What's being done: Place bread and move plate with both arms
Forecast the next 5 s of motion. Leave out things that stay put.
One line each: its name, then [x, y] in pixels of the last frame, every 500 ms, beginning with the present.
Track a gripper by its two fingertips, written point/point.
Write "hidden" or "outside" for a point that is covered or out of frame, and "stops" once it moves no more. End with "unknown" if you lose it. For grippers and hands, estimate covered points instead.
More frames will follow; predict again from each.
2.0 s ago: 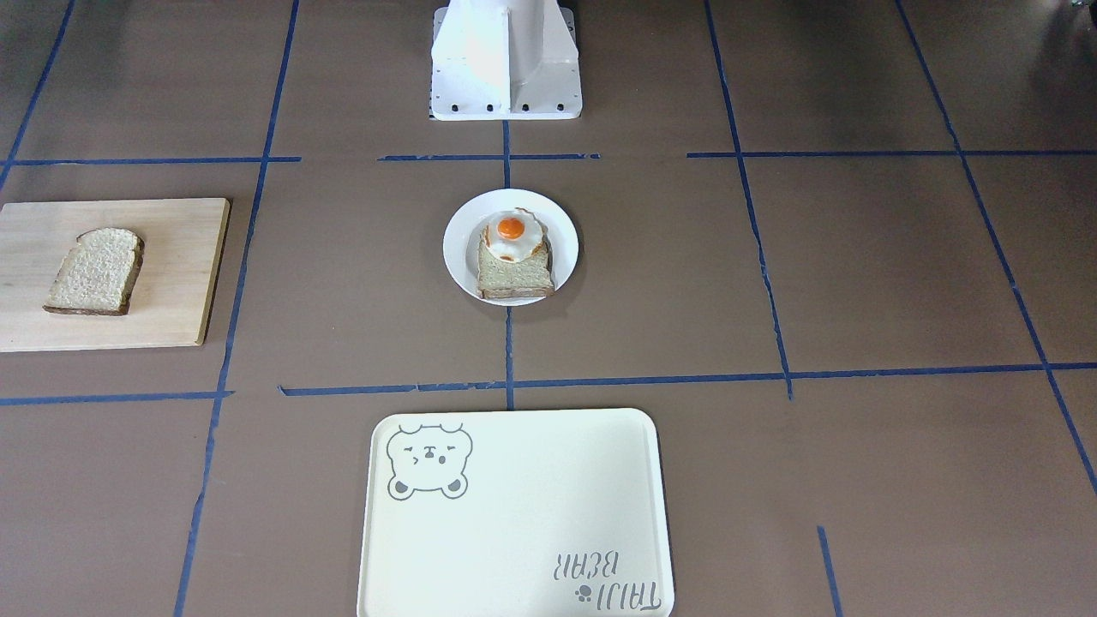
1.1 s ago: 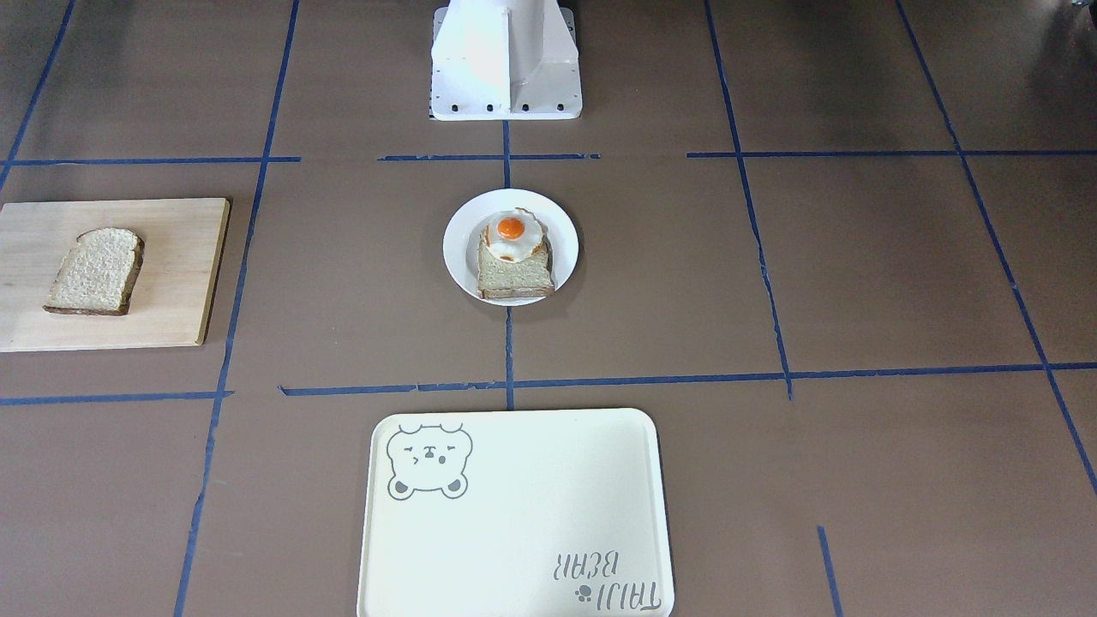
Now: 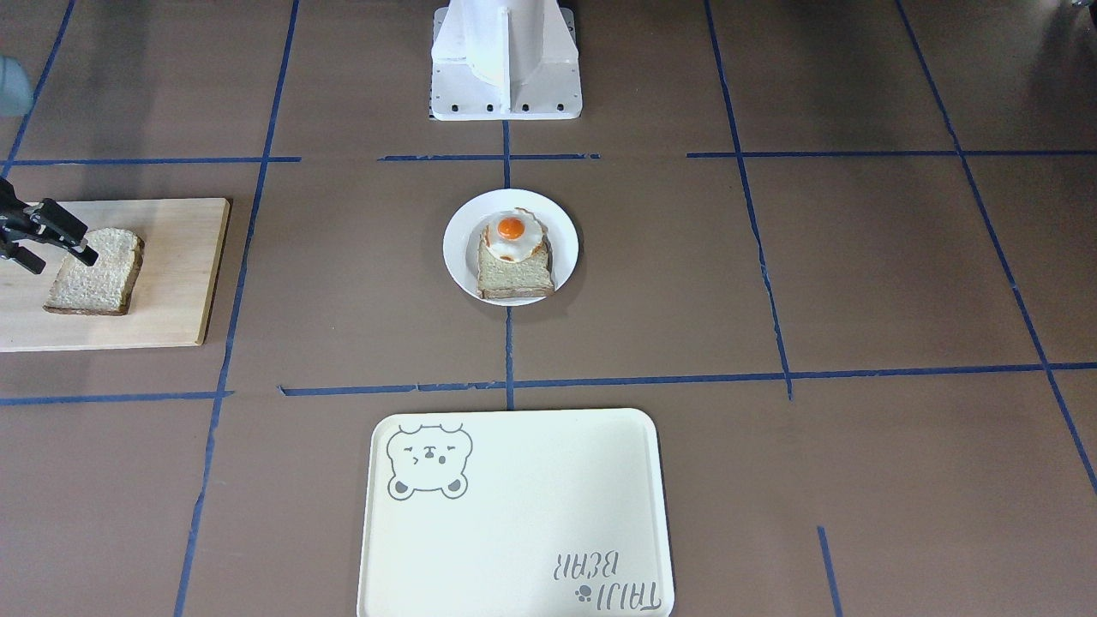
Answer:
plain bread slice: [96, 271] [96, 271] [101, 271] [107, 271] [114, 270] [127, 265] [148, 258] [169, 251] [253, 247] [365, 246] [476, 244]
robot's right gripper: [94, 262]/[43, 270] [91, 267]/[46, 273] [92, 269]/[57, 276] [95, 265]/[76, 269] [89, 266]/[81, 268] [83, 264]/[82, 264] [87, 249]/[86, 249] [117, 231]/[116, 231] [216, 235]/[215, 235] [364, 225]/[363, 226] [472, 224]/[471, 225]

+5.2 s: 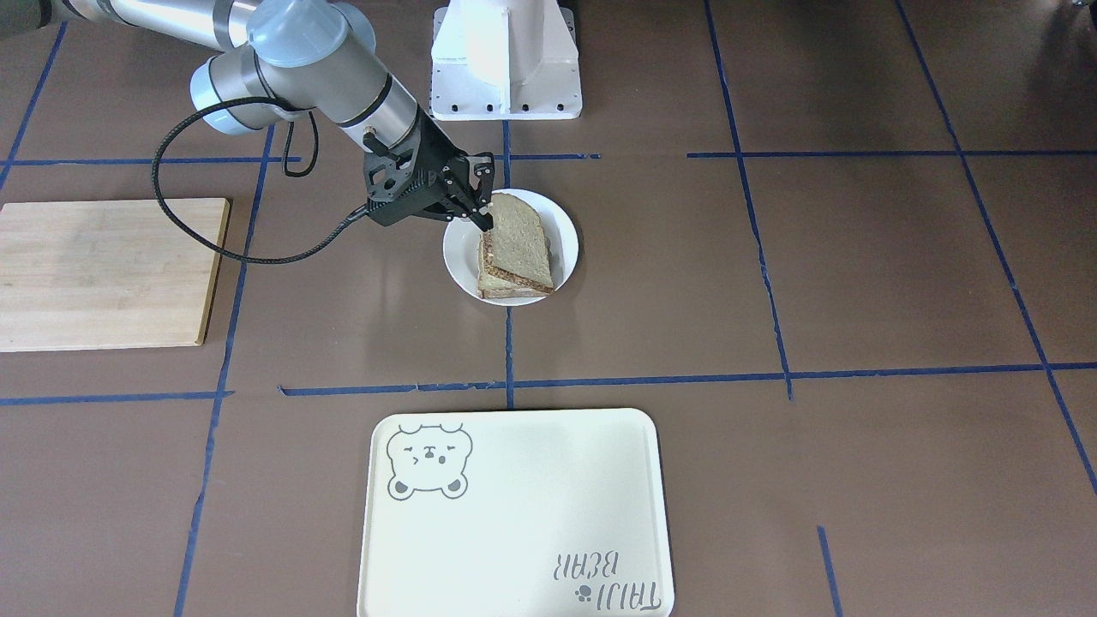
robot's left gripper: outside outside outside outside outside outside outside outside outside [1083, 230]/[1023, 201] [921, 235]/[873, 214]
robot's right gripper: [489, 224]/[488, 224] [502, 222]/[501, 222] [501, 224]/[500, 225] [484, 229]/[483, 229] [479, 232]/[478, 232] [487, 233]/[469, 239] [432, 257]/[371, 270] [260, 290]/[184, 310] outside outside outside

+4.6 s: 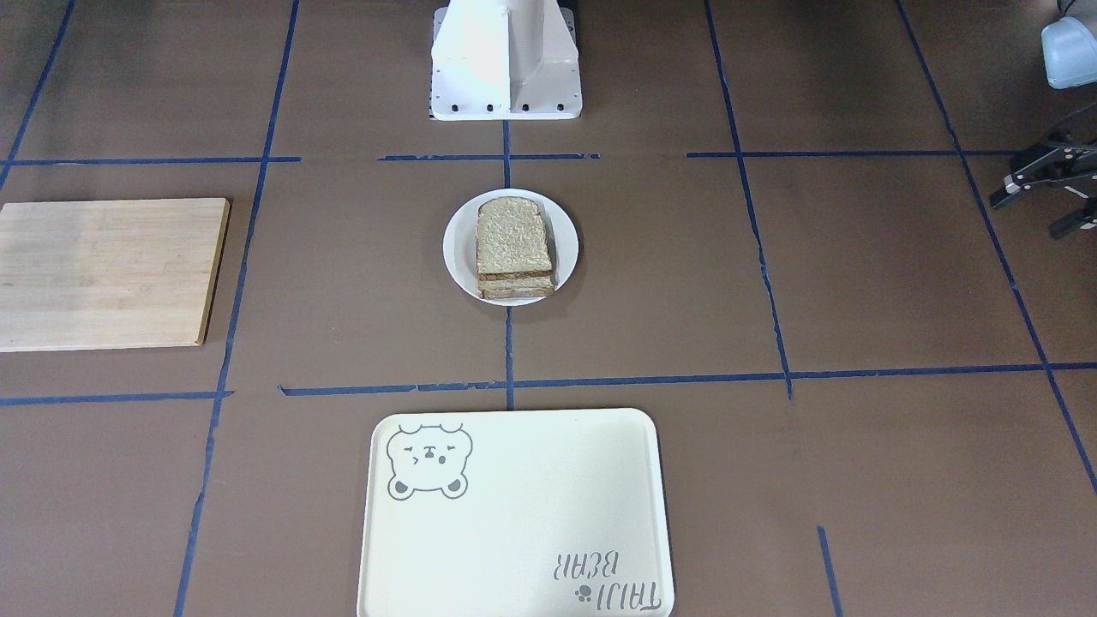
plain bread slice: [513, 238] [513, 238] [513, 238] [513, 238] [513, 238] [513, 238] [510, 239] [510, 260] [512, 297] [514, 333] [521, 405]
round white plate: [511, 247] [511, 247] [511, 247] [511, 247] [511, 247] [511, 247] [508, 248] [508, 268] [508, 302] [509, 337] [519, 405]
bread slice with fried egg: [514, 259] [514, 259] [514, 259] [514, 259] [514, 259] [514, 259] [513, 261] [515, 283] [518, 321] [522, 359] [532, 429]
robot's left gripper: [1049, 231]/[993, 204] [879, 238]/[832, 218] [745, 243]/[701, 230] [644, 224]/[604, 213] [591, 231]/[560, 223] [571, 241]/[552, 237] [563, 242]/[559, 241] [557, 231]/[555, 230] [555, 225]/[554, 224] [559, 277]/[558, 276] [573, 412]/[573, 412]

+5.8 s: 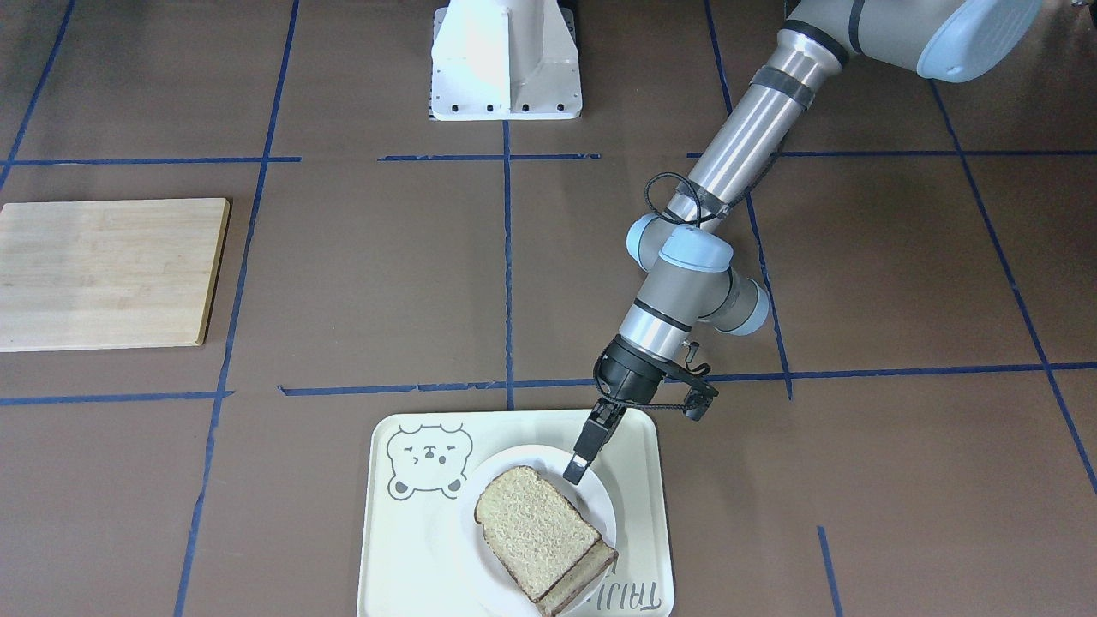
robot's left gripper: [574, 476]/[572, 479] [583, 449]/[566, 464] [657, 384]/[625, 395] [824, 318]/[761, 324] [1011, 257]/[929, 252] outside/[1080, 188] outside stops

